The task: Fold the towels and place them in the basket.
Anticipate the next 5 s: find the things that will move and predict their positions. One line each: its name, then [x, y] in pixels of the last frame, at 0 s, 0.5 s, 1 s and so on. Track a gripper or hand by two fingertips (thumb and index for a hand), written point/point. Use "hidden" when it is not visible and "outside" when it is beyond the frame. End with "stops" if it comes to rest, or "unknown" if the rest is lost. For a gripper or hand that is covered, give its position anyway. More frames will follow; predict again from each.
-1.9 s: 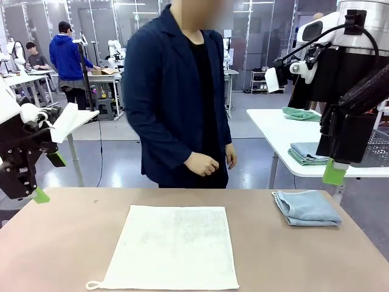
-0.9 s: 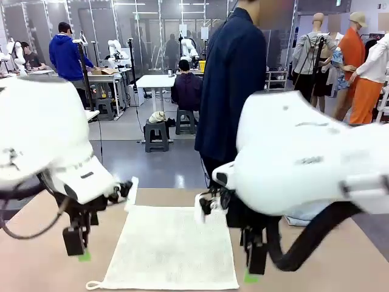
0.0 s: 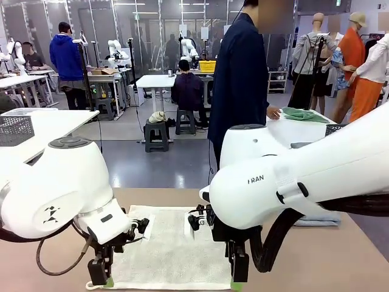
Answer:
green towel: [303, 115] [303, 115] [294, 120] [285, 123] [282, 122] [281, 123] [307, 100] [320, 108] [301, 130] [298, 130] [295, 130]
hand on the left: [280, 111]/[280, 117] [288, 112]/[289, 116] [289, 112]/[289, 117] [287, 115]/[285, 121] [284, 124]/[281, 131] [288, 126]/[284, 133] [315, 92]/[315, 98] [315, 98]/[315, 103] [294, 127]/[291, 134] [292, 126]/[289, 133] [290, 125]/[287, 132]
hand on the right: outside outside outside [275, 98]/[278, 102] [277, 97]/[280, 101] [277, 104]/[280, 108] [295, 79]/[299, 84] [298, 80]/[301, 85] outside outside outside
robot's left gripper: [109, 285]/[120, 253] [110, 285]/[121, 253] [107, 290]/[118, 258] outside/[115, 266] outside/[114, 267] outside/[117, 265] outside/[117, 265] outside/[117, 265] outside/[116, 265] [107, 291]/[115, 269] [108, 290]/[115, 270]
robot's right gripper: [229, 260]/[234, 290] [229, 261]/[234, 291] [228, 265]/outside [230, 271]/outside [229, 273]/outside [227, 274]/outside [225, 273]/outside [226, 271]/outside [225, 270]/outside [227, 274]/outside [227, 277]/outside

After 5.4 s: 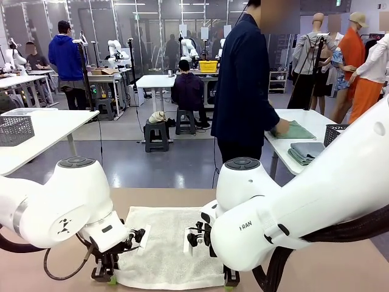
white towel: [173, 248] [173, 247] [173, 246] [172, 243] [170, 240] [170, 237] [170, 236] [170, 235] [170, 229] [171, 226] [171, 225]
green towel: [292, 130] [293, 129] [293, 129] [292, 127] [291, 126] [290, 123] [289, 119] hidden hidden hidden hidden
hand on the left: [289, 124]/[286, 131] [304, 124]/[302, 131] [314, 125]/[312, 131] [303, 125]/[301, 131] [291, 125]/[290, 131] [283, 124]/[283, 130] [280, 124]/[280, 129] outside outside outside outside
robot's left gripper: [113, 283]/[115, 274] [115, 277]/[116, 276] [116, 272]/[116, 271] [115, 262]/[115, 261] [107, 251]/[107, 249] [107, 251]/[107, 250] [107, 249]/[107, 248] [112, 233]/[113, 232] [119, 215]/[119, 214] [121, 210]/[121, 209] [122, 211]/[122, 210]
robot's right gripper: [227, 280]/[227, 289] [227, 283]/[227, 285] [230, 283]/[230, 284] [226, 271]/[226, 272] [223, 251]/[223, 252] [224, 251]/[224, 252] [224, 250]/[224, 251] [223, 229]/[223, 230] [221, 213]/[221, 214] [220, 208]/[220, 209] [220, 208]/[220, 209]

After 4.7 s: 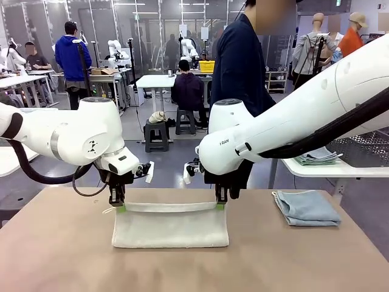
robot's left gripper: [122, 210]/[122, 210] [123, 212]/[123, 211] [128, 210]/[129, 210] [129, 213]/[129, 213] [128, 217]/[129, 209] [128, 207]/[130, 192] [114, 198]/[118, 182] [90, 178]/[97, 163] [58, 182]/[68, 169] [67, 187]/[77, 174] [62, 187]/[72, 174]
robot's right gripper: [220, 208]/[220, 209] [222, 209]/[222, 209] [222, 208]/[222, 208] [220, 210]/[220, 211] [219, 205]/[218, 212] [217, 193]/[217, 206] [218, 187]/[213, 201] [225, 192]/[214, 206] [225, 194]/[214, 208] [224, 193]/[213, 206] [231, 198]/[209, 203]

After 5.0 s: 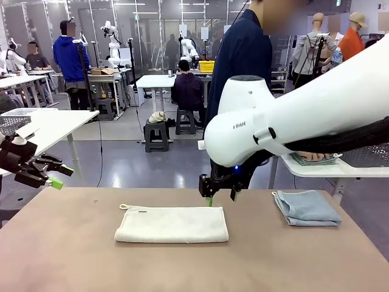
dark perforated basket: [362, 147] [362, 147] [362, 147] [362, 147] [362, 147] hidden hidden [304, 121] stops
hand on the left: [326, 151]/[328, 157] outside outside outside outside outside outside outside outside [314, 162]/[310, 165] [314, 161]/[311, 165]
hand on the right: outside outside outside [274, 116]/[273, 124] outside [303, 110]/[308, 114] [291, 107]/[295, 110] [279, 104]/[282, 108] [278, 105]/[281, 109] outside outside
robot's right gripper: [231, 198]/[209, 203] [233, 207]/[206, 207] [235, 206]/[205, 206] [234, 213]/[206, 209] [236, 220]/[210, 214] [236, 222]/[211, 216] [233, 225]/[208, 218] [228, 227]/[208, 221] [227, 227]/[210, 222] [223, 227]/[215, 225] [218, 226]/[217, 226]

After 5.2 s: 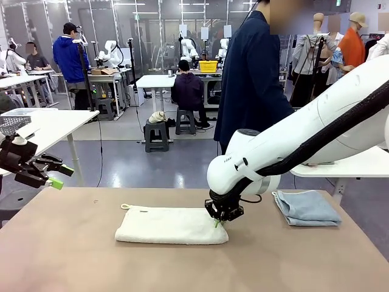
white towel: [173, 226] [173, 226] [184, 223] [183, 222] [177, 222] [170, 224] [167, 225] stops
hand on the left: [315, 161]/[311, 165] outside outside outside outside outside outside outside outside [245, 170]/[233, 175] [240, 166]/[232, 172]
robot's right gripper: [218, 227]/[217, 227] [219, 226]/[218, 226] [227, 212]/[226, 212] [227, 201]/[226, 201] [196, 195]/[195, 195] [163, 206]/[162, 206] [154, 214]/[151, 213] [156, 212]/[142, 209] [163, 204]/[152, 202] [199, 196]/[185, 194] [205, 195]/[191, 193]

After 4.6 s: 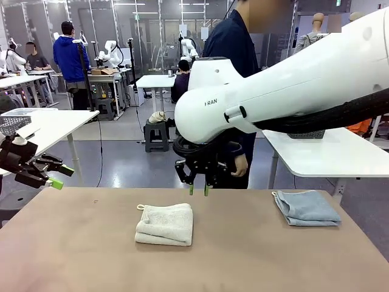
hand on the left: [245, 170]/[233, 175] [239, 166]/[232, 172] [241, 162]/[237, 169] [245, 160]/[241, 166] [243, 159]/[239, 165] outside [182, 164]/[178, 169] [174, 164]/[172, 171] [172, 164]/[169, 170] [187, 161]/[183, 167] [193, 157]/[189, 163]
robot's right gripper: [203, 194]/[190, 193] [205, 195]/[191, 193] [205, 195]/[191, 193] [205, 195]/[191, 193] [205, 203]/[186, 200] [207, 218]/[185, 214] [203, 219]/[182, 214] [200, 224]/[179, 219] [197, 228]/[180, 224] [192, 227]/[179, 223] [186, 226]/[185, 226]

